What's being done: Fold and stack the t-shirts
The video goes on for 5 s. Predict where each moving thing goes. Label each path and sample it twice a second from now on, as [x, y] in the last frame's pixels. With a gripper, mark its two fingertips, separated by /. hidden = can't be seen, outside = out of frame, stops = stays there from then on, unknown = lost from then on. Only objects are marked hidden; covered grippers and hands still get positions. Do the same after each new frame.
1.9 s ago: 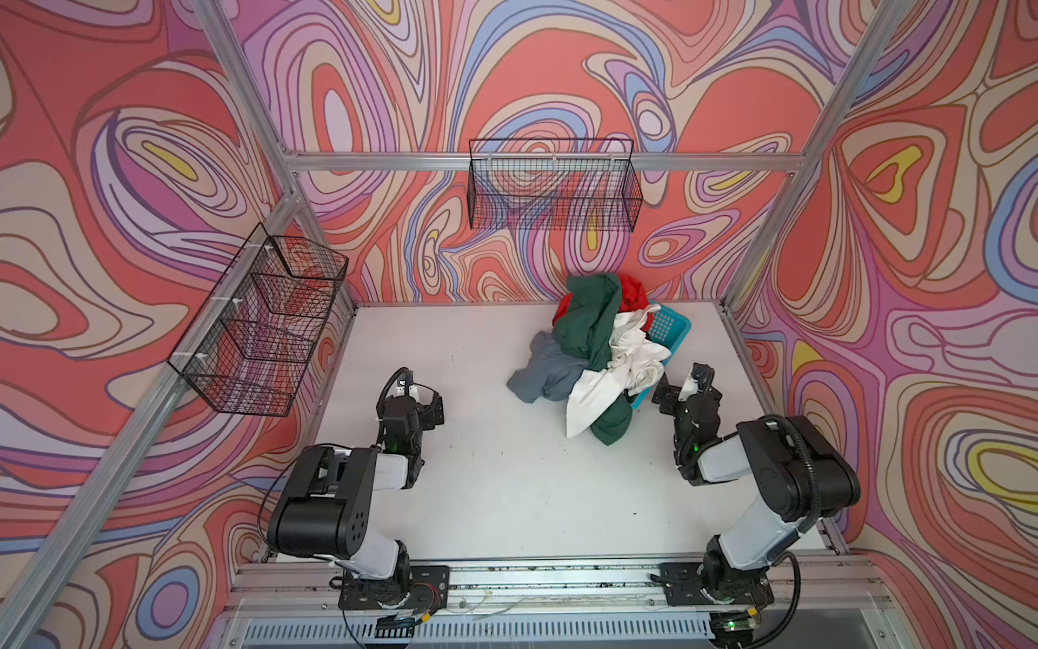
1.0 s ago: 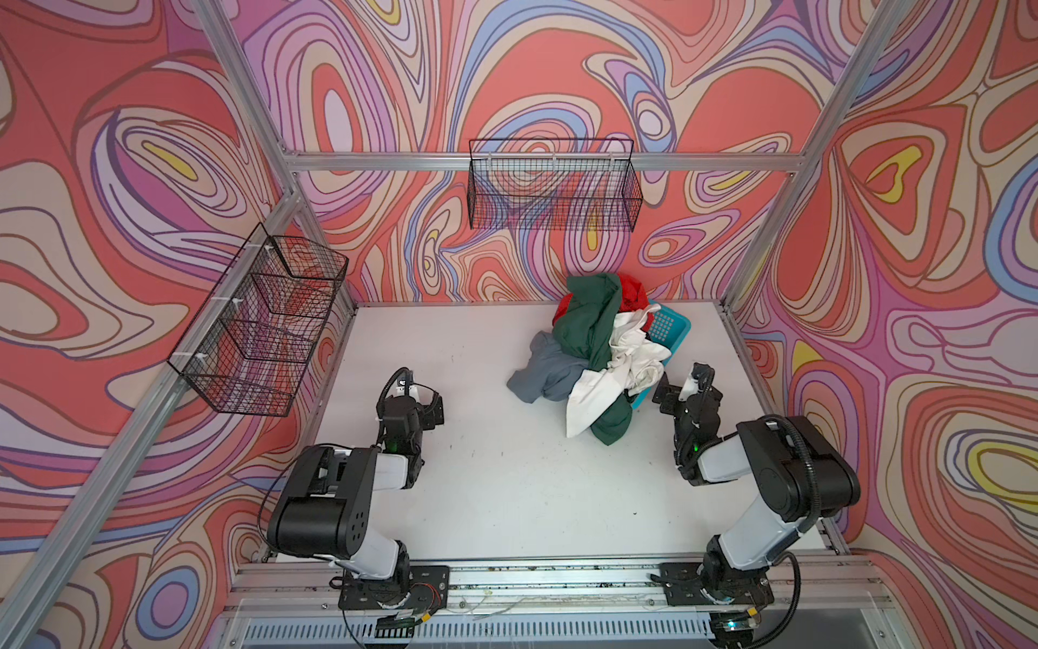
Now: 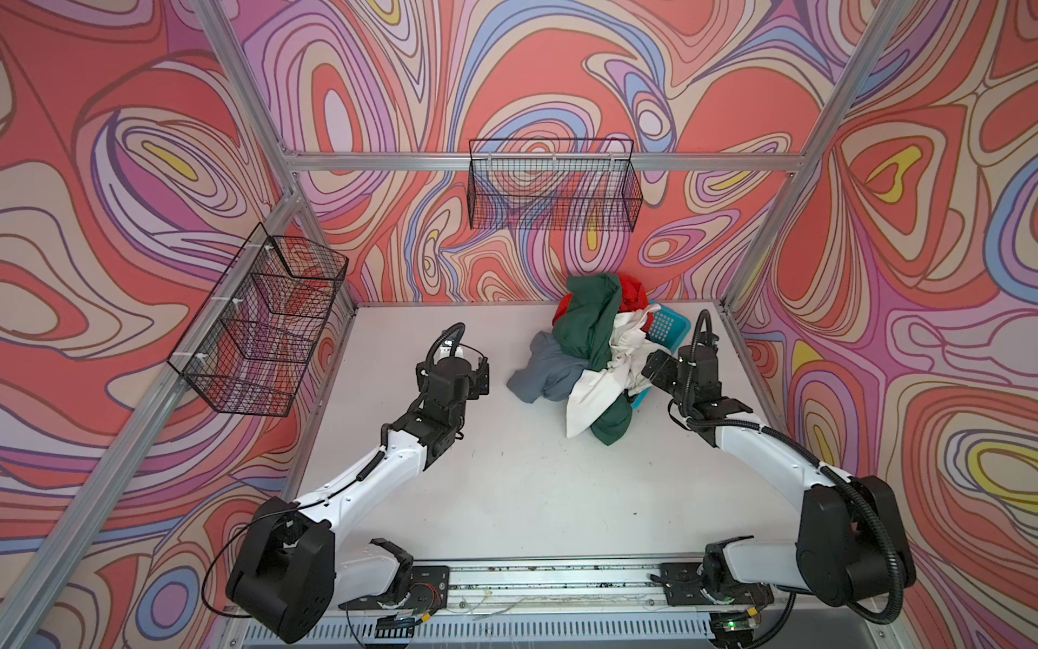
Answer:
dark green t-shirt: [594, 337] [592, 336] [593, 333] [604, 333] [607, 333] [615, 330] [637, 320] [648, 313] [654, 316] stops
red t-shirt: [607, 300] [607, 299] [599, 297] [596, 301] [601, 301] [600, 302] [607, 311] [614, 318] [620, 324] stops
white t-shirt: [620, 368] [614, 367] [614, 368] [629, 371] [639, 365] [657, 359] [691, 338] [710, 325] [720, 329] stops
grey-blue t-shirt: [547, 370] [547, 369] [550, 370] [563, 376] [565, 382] [582, 390] [635, 395] [669, 393] [685, 395] [697, 399] [696, 399]
teal plastic laundry basket: [634, 344] [633, 341] [630, 339] [633, 339] [635, 339] [643, 338] [670, 337] [686, 335] [692, 333] stops
robot's left gripper: [436, 359]/[477, 360] [467, 379]/[506, 382] [472, 380]/[510, 383] [469, 376]/[508, 379] [448, 395]/[489, 394] [449, 400]/[489, 399] [457, 401]/[496, 400] stops
robot's right gripper: [649, 355]/[680, 373] [627, 381]/[642, 390] [644, 370]/[657, 374] [657, 359]/[689, 368] [563, 357]/[597, 363] [558, 358]/[578, 359] [646, 369]/[665, 373] [662, 362]/[678, 367] [686, 359]/[701, 367] [684, 355]/[712, 372] [646, 339]/[683, 352]

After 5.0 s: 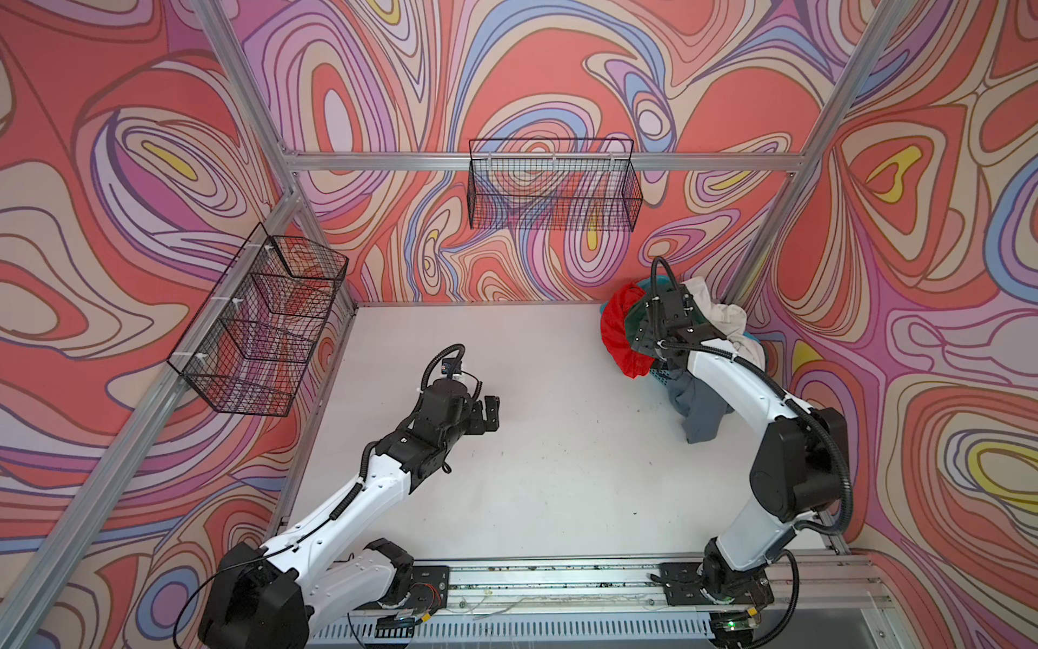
dark green t-shirt: [660, 320] [660, 316] [671, 310] [629, 323] [605, 340] [610, 362] [614, 359] [619, 352] [635, 342] [604, 352] [521, 372]
robot's left gripper: [457, 401]/[496, 400] [456, 403]/[496, 403] [458, 402]/[497, 401] [469, 390]/[507, 391] [487, 376]/[522, 379] [567, 366]/[599, 374] [621, 390]/[652, 411] [630, 368]/[645, 379] [632, 331]/[632, 331] [592, 247]/[592, 247] [515, 299]/[515, 299]
robot's right gripper: [646, 339]/[683, 352] [663, 316]/[663, 316] [682, 249]/[682, 249] [576, 263]/[576, 263] [544, 300]/[578, 300] [638, 326]/[678, 338] [672, 337]/[712, 355] [682, 343]/[721, 363] [680, 345]/[719, 365] [673, 345]/[712, 362] [626, 357]/[661, 363]

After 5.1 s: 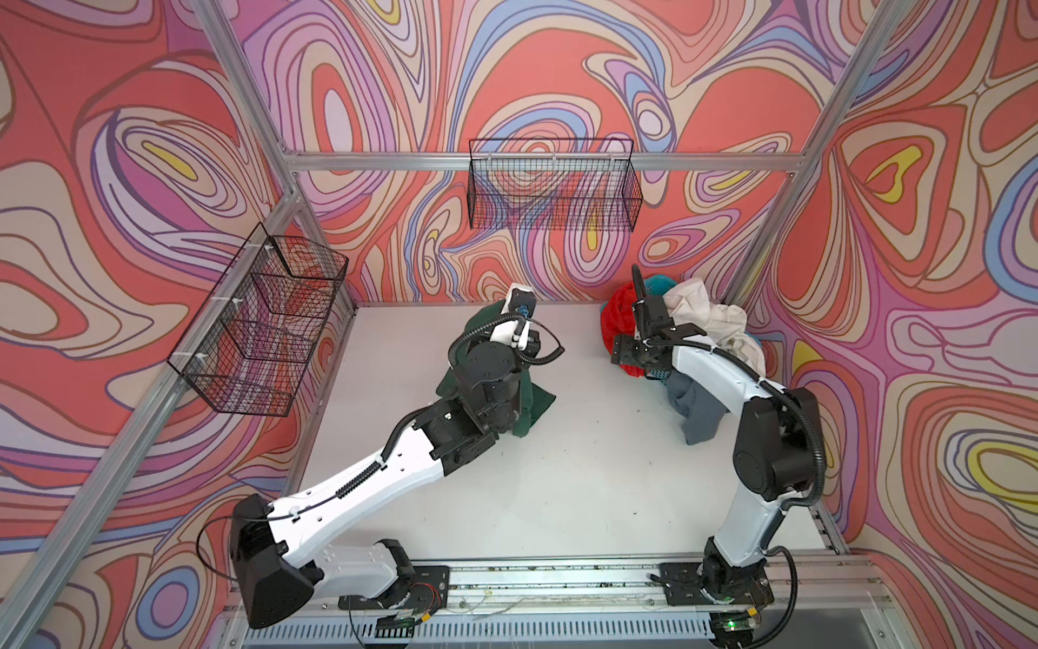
dark green t-shirt: [501, 375] [519, 404] [519, 406] [516, 403] [511, 387] [518, 335] [536, 392] [555, 435] stops
red t-shirt: [629, 328] [646, 303] [652, 308] stops
grey-blue t-shirt: [697, 401] [697, 385] [709, 376] stops
robot's left gripper: [508, 302]/[508, 302] [512, 322]/[512, 322] [511, 330]/[511, 330] [518, 327]/[518, 327] [479, 317]/[479, 317] [474, 279]/[474, 279] [464, 409]/[476, 413] [409, 437]/[452, 433] [431, 430]/[467, 419] [458, 397]/[489, 390] [479, 388]/[492, 386]
robot's right gripper: [616, 354]/[649, 358] [611, 339]/[643, 346] [582, 372]/[614, 379] [533, 423]/[554, 428] [539, 380]/[539, 380] [578, 298]/[578, 298] [622, 392]/[622, 392] [647, 423]/[651, 426] [637, 406]/[670, 422] [605, 383]/[638, 392] [609, 386]/[642, 396]

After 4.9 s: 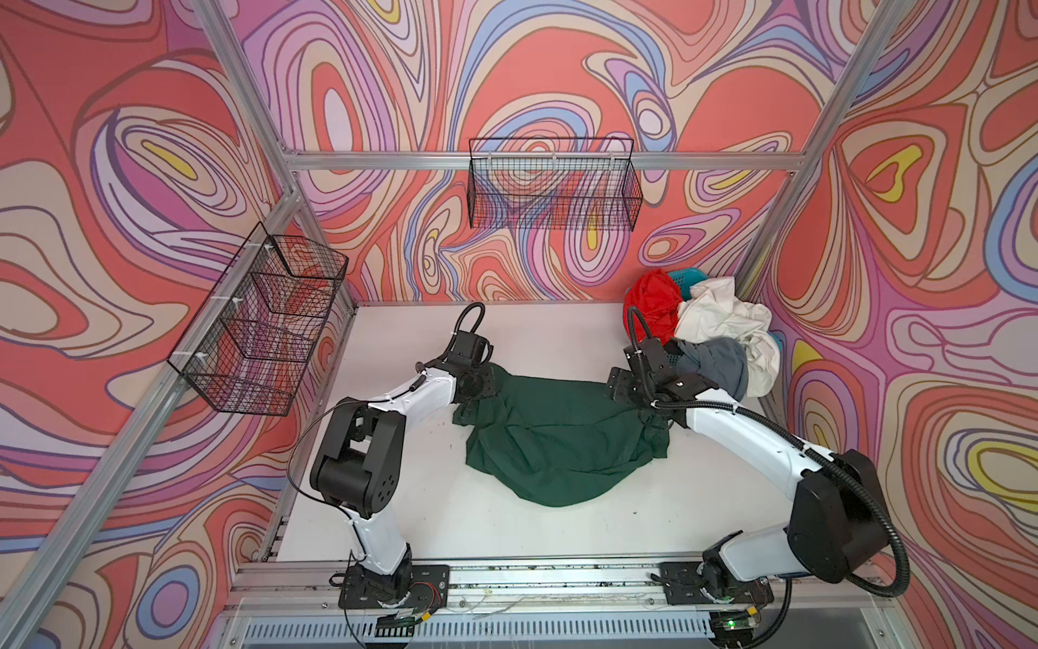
dark green t-shirt: [558, 435] [558, 435] [558, 435] [556, 435] [556, 435] [556, 435] [556, 435] [554, 430] [536, 405] [544, 411] [547, 414]
robot's left gripper: [475, 390]/[493, 387] [484, 385]/[484, 385] [446, 429]/[455, 426] [427, 415]/[462, 405] [461, 379]/[491, 378] [469, 369]/[496, 369] [481, 375]/[496, 375] [492, 360]/[492, 360] [490, 326]/[490, 326] [514, 344]/[514, 344] [499, 364]/[499, 364]
robot's right gripper: [609, 384]/[641, 393] [609, 388]/[641, 397] [610, 388]/[642, 397] [614, 392]/[652, 402] [645, 384]/[682, 397] [635, 390]/[669, 402] [633, 393]/[667, 405] [632, 385]/[666, 396] [624, 378]/[657, 387] [620, 371]/[652, 381] [612, 374]/[643, 385]

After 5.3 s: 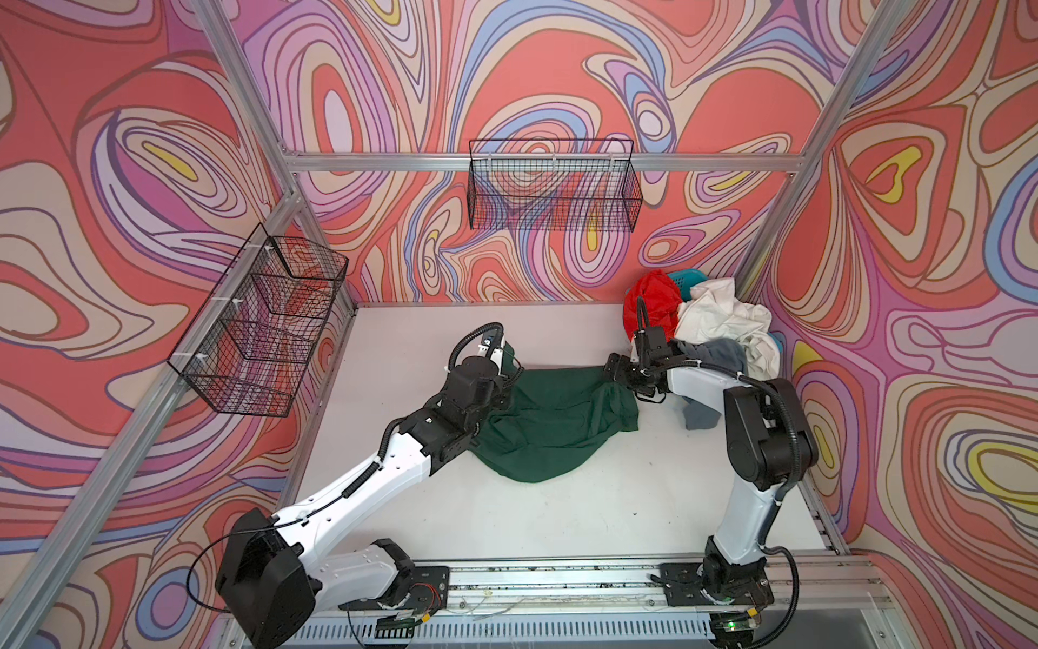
dark green t-shirt: [548, 415] [548, 415] [544, 407] [540, 386] [539, 373] [534, 375] [549, 410] [544, 420] stops
robot's left gripper: [499, 362]/[499, 362] [500, 362]/[500, 362] [497, 354]/[497, 354] [484, 327]/[484, 327] [438, 308]/[438, 308] [450, 277]/[450, 277] [475, 301]/[475, 301] [472, 297]/[492, 302] [420, 320]/[464, 321] [420, 405]/[450, 399] [448, 422]/[465, 418]
robot's right gripper: [603, 371]/[631, 382] [603, 366]/[617, 372] [605, 347]/[605, 347] [628, 300]/[628, 300] [670, 284]/[670, 284] [680, 270]/[680, 270] [636, 323]/[636, 323] [610, 337]/[628, 342] [616, 340]/[651, 349] [610, 397]/[645, 407] [608, 411]/[643, 422]

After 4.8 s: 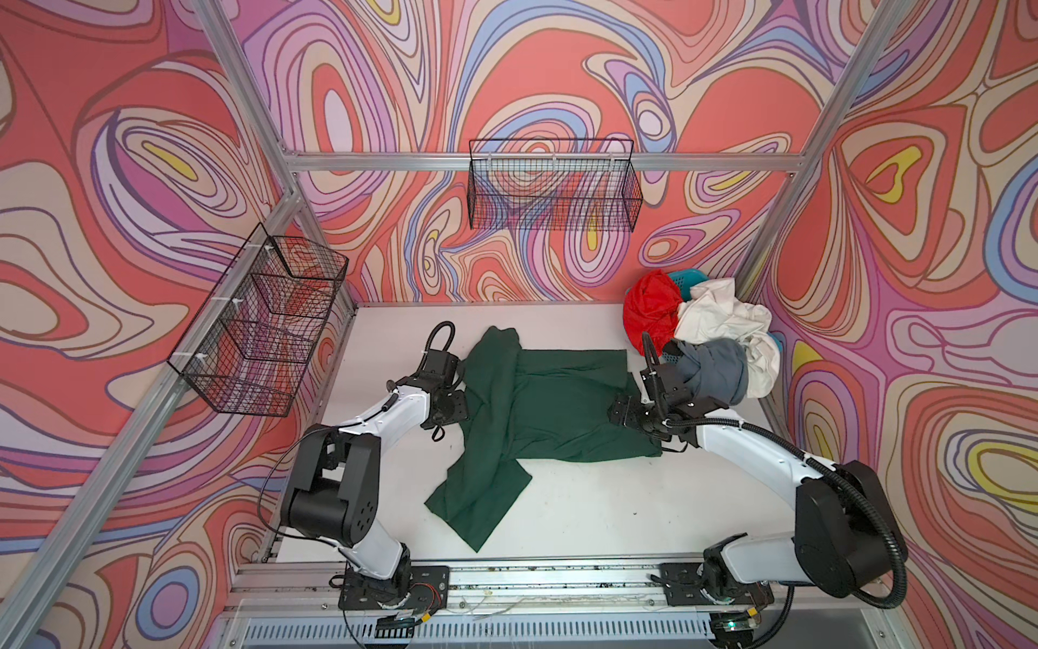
dark green t-shirt: [540, 422] [540, 422] [525, 417] [509, 414] [506, 414] [506, 414] [510, 415] [522, 419] stops
robot's left gripper: [440, 417]/[463, 412] [460, 415]/[461, 415] [421, 400]/[421, 400] [388, 387]/[388, 387] [385, 378]/[417, 367] [398, 441]/[433, 431] [412, 486]/[446, 479] [411, 502]/[445, 495] [426, 484]/[462, 477] [440, 484]/[466, 480] [441, 485]/[441, 485]
robot's right gripper: [609, 412]/[643, 423] [608, 411]/[642, 423] [612, 412]/[647, 422] [616, 410]/[652, 419] [622, 431]/[659, 442] [639, 450]/[651, 455] [653, 428]/[653, 428] [653, 424]/[679, 436] [608, 369]/[632, 377] [603, 344]/[625, 352] [605, 346]/[627, 353]

